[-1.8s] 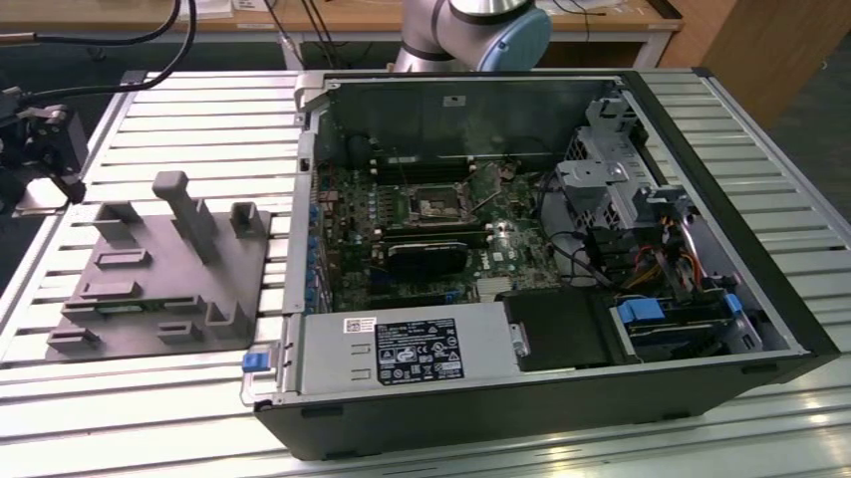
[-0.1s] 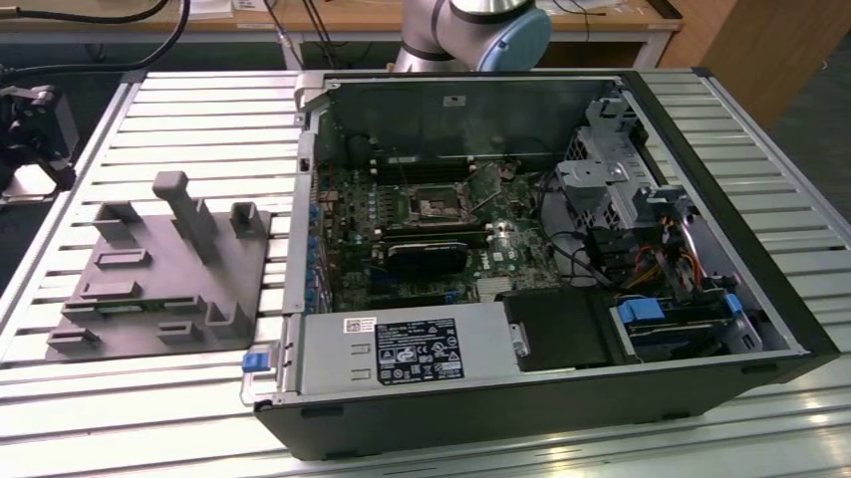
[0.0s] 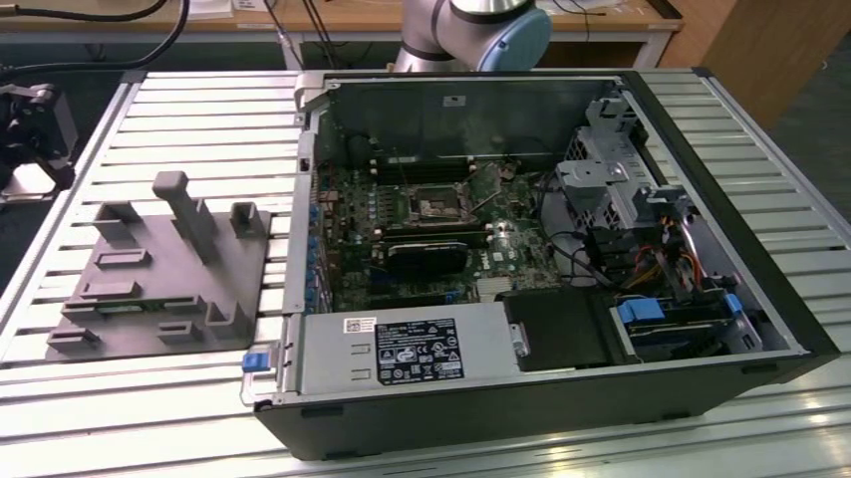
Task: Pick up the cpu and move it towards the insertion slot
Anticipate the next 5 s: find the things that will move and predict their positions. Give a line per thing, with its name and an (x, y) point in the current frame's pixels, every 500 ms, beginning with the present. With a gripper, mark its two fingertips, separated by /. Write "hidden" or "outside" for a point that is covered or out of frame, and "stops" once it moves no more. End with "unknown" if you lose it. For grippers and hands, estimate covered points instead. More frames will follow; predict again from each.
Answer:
square silver CPU: (28, 182) (26, 180) (23, 176) (19, 172) (15, 167) (10, 162) (7, 156) (3, 151) (0, 145) (0, 138) (0, 131)
gripper: (78, 200)/(28, 204) (75, 198)/(26, 202) (73, 195)/(23, 199) (70, 192)/(19, 195) (66, 187)/(15, 191) (62, 183)/(10, 187) (58, 178)/(5, 181) (53, 173)/(0, 177) (49, 167)/outside (44, 161)/outside (38, 155)/outside

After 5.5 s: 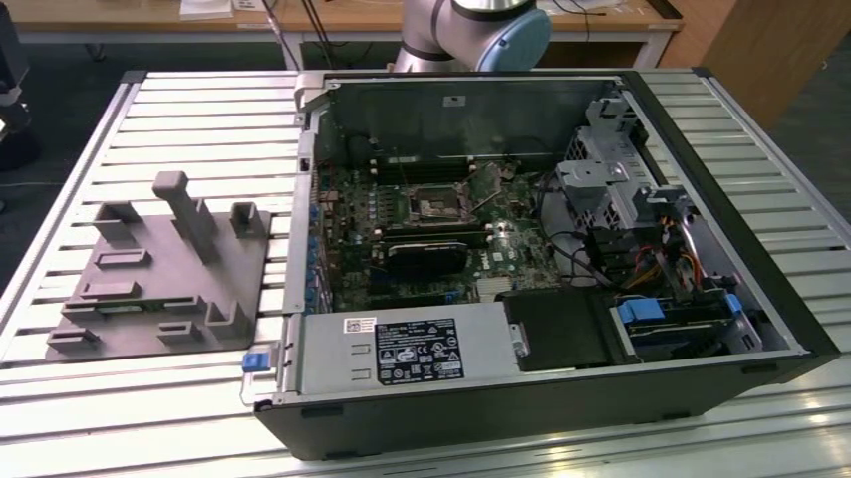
square silver CPU: (0, 123) hidden hidden hidden hidden hidden hidden hidden (21, 88) (37, 88) (52, 87)
gripper: (32, 148)/outside (25, 139)/outside (17, 131)/outside (9, 122)/outside (19, 120)/outside (35, 119)/outside (52, 118)/outside (66, 117)/(7, 121) (79, 117)/(20, 120) (91, 116)/(32, 119) (103, 115)/(46, 118)

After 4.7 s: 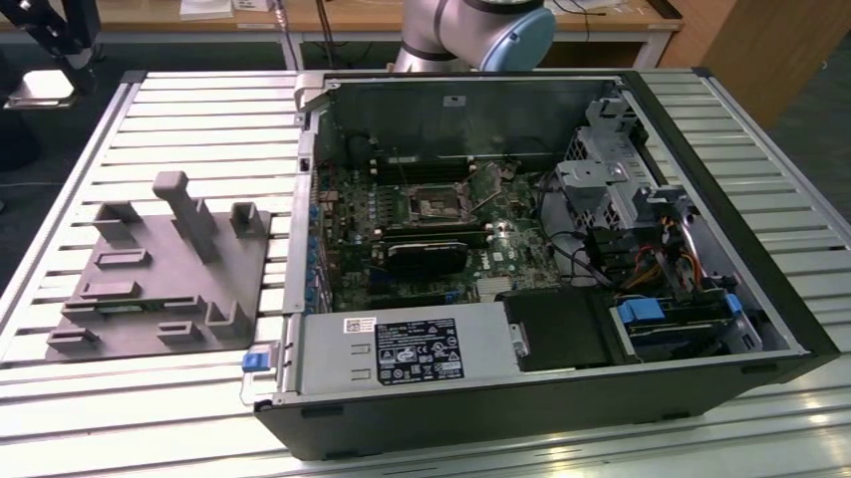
square silver CPU: (44, 88) (57, 87) (70, 86) (82, 85) (95, 85) (110, 84) (125, 84) (139, 83) (153, 82) (168, 81) (183, 81)
gripper: (96, 115)/(38, 118) (108, 115)/(51, 118) (120, 114)/(63, 117) (132, 113)/(75, 116) (146, 112)/(89, 115) (159, 111)/(103, 114) (171, 111)/(115, 113) (183, 110)/(128, 113) (196, 110)/(141, 112) (210, 109)/(156, 111) (223, 108)/(169, 110)

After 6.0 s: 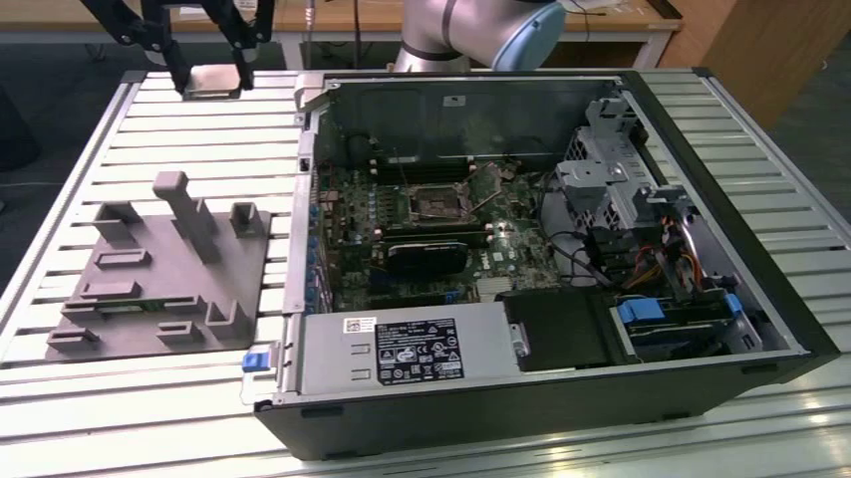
square silver CPU: (213, 80) (227, 79) (241, 78) (256, 78) (270, 77) (283, 76) (295, 76) (308, 75) (319, 74) (329, 73) (341, 71)
gripper: (253, 106)/(201, 108) (265, 105)/(213, 107) (277, 104)/(225, 106) (288, 102)/(236, 105) (303, 102)/(252, 104) (317, 101)/(267, 103) (329, 100)/(279, 102) (340, 99)/(290, 101) (350, 98)/(301, 100) (361, 97)/(312, 99) (370, 95)/(322, 97)

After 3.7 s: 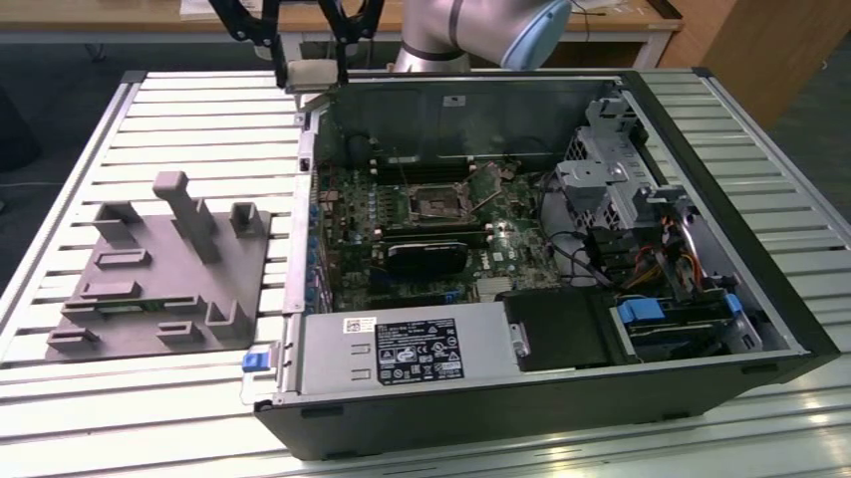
square silver CPU: (312, 74) (323, 73) (334, 72) (346, 70) (353, 68) (363, 66) (371, 64) (379, 63) (387, 61) (395, 58) (403, 56)
gripper: (344, 99)/(294, 101) (355, 97)/(305, 100) (365, 96)/(316, 98) (374, 94)/(326, 96) (382, 92)/(334, 94) (390, 90)/(342, 92) (397, 89)/(350, 91) (405, 87)/(358, 89) (413, 85)/(366, 87) (420, 81)/(374, 83) (426, 78)/(381, 80)

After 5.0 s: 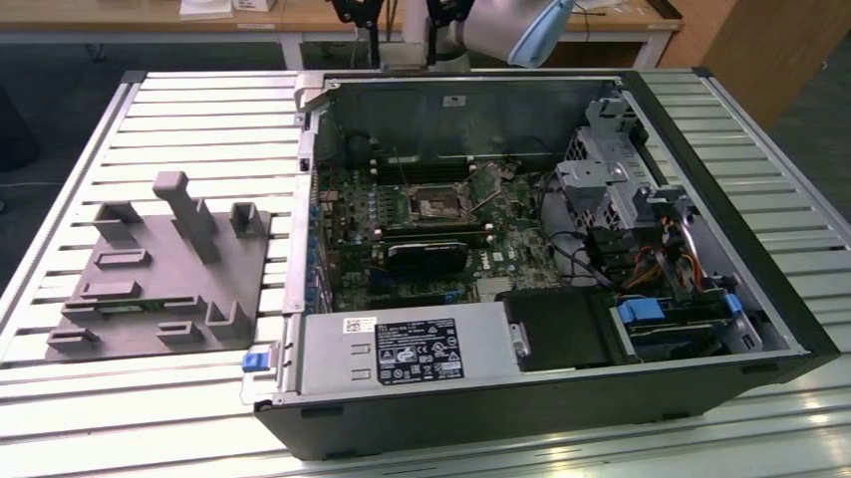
square silver CPU: (403, 56) (411, 52) (420, 49) (428, 45) (434, 42) (438, 40) (440, 37) (441, 36) (442, 34) (447, 34) (449, 33)
gripper: (426, 78)/(381, 80) (432, 74)/(387, 76) (440, 70)/(395, 72) (449, 66)/(405, 68) (455, 63)/(413, 64) (458, 60)/(415, 62) (460, 57)/(418, 59) (461, 55)/(419, 56) (460, 53)/(419, 54) (465, 53)/(424, 54) (472, 53)/(431, 54)

